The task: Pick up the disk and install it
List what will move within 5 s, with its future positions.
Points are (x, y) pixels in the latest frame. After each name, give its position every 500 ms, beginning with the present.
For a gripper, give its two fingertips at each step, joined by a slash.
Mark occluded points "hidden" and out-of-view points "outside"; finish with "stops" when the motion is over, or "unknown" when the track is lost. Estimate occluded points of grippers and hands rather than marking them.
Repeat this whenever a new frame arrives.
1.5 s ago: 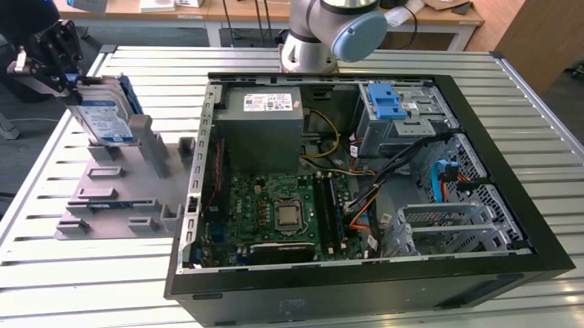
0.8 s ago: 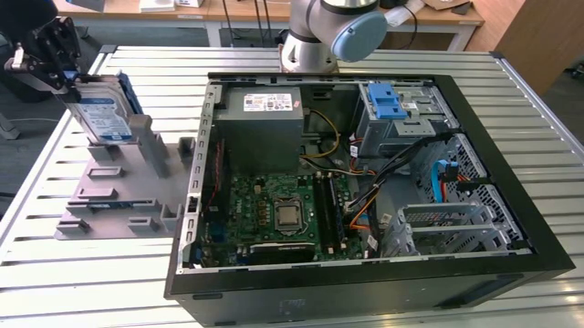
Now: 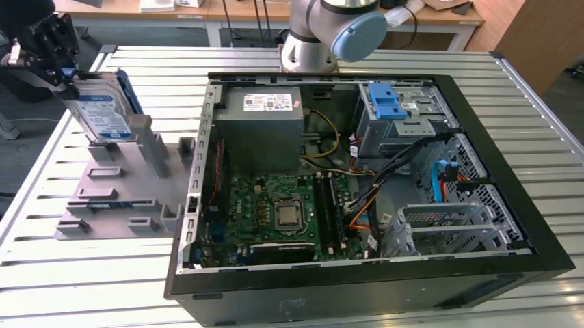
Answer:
hard drive in blue caddy: (104, 107) (103, 105) (102, 103) (102, 102) (101, 100) (100, 99) (99, 97) (97, 95) (96, 93) stops
gripper: (78, 89)/(72, 100) (77, 87)/(71, 98) (76, 86)/(69, 97) (75, 84)/(68, 95) (74, 82)/(67, 93) (73, 80)/(66, 91) (71, 78)/(64, 89) (70, 76)/(63, 87) (69, 74)/(61, 85) stops

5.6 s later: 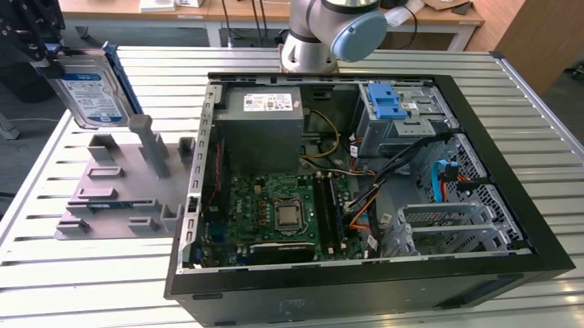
hard drive in blue caddy: (93, 87) (92, 85) (91, 83) (90, 81) (89, 79) (88, 77) (86, 75) (85, 72) (84, 69) (83, 66) (81, 63)
gripper: (65, 68)/(57, 79) (63, 66)/(56, 77) (62, 63)/(54, 74) (61, 61)/(53, 72) (59, 58)/(51, 69) (58, 56)/(49, 67) (56, 53)/(48, 64) (54, 50)/(46, 61) (52, 47)/(44, 58) (51, 44)/(42, 55) (49, 41)/(40, 52)

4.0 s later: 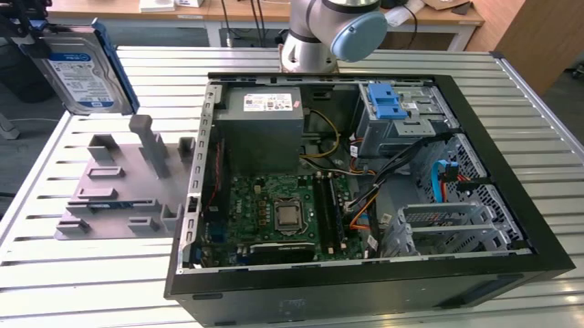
hard drive in blue caddy: (84, 69) (83, 66) (81, 63) (80, 60) (78, 57) (76, 54) (74, 50) (72, 48) (70, 44) (69, 40) (66, 37)
gripper: (52, 47)/(44, 58) (51, 44)/(42, 55) (49, 41)/(40, 52) (46, 37)/(37, 48) (44, 34)/(35, 45) (42, 30)/(32, 41) (39, 26)/(30, 37) (37, 22)/(27, 33) (35, 19)/(25, 29) (33, 15)/(23, 26) (31, 11)/(20, 22)

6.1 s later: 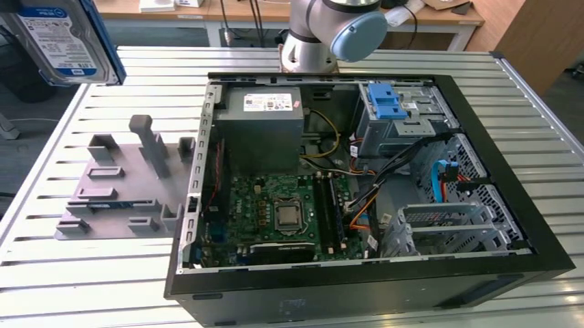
hard drive in blue caddy: (62, 30) (60, 26) (58, 22) (56, 18) (55, 14) (53, 11) (51, 7) (50, 6) (51, 6) (54, 6) (58, 6)
gripper: (25, 3)/(14, 13) outside/(12, 9) outside/(9, 5) outside outside outside outside outside outside outside outside

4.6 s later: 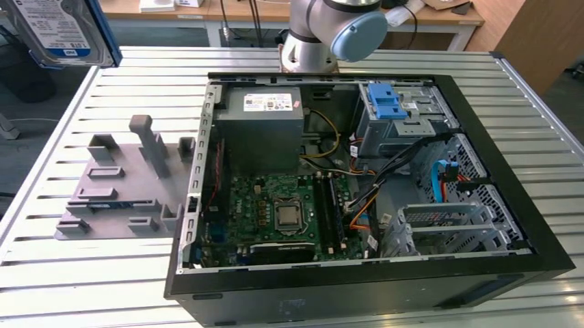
hard drive in blue caddy: (55, 6) (59, 6) (62, 7) (65, 7) (69, 7) (74, 8) (77, 9) (81, 9) (84, 10) (88, 10) (91, 10)

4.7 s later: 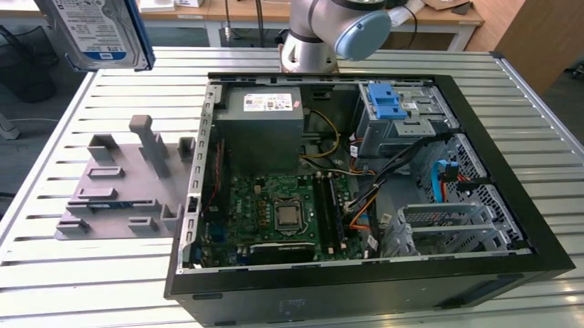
hard drive in blue caddy: (89, 10) (91, 9) (94, 8) (100, 10) (108, 11) (116, 13) (123, 15) (131, 16) (139, 17) stops

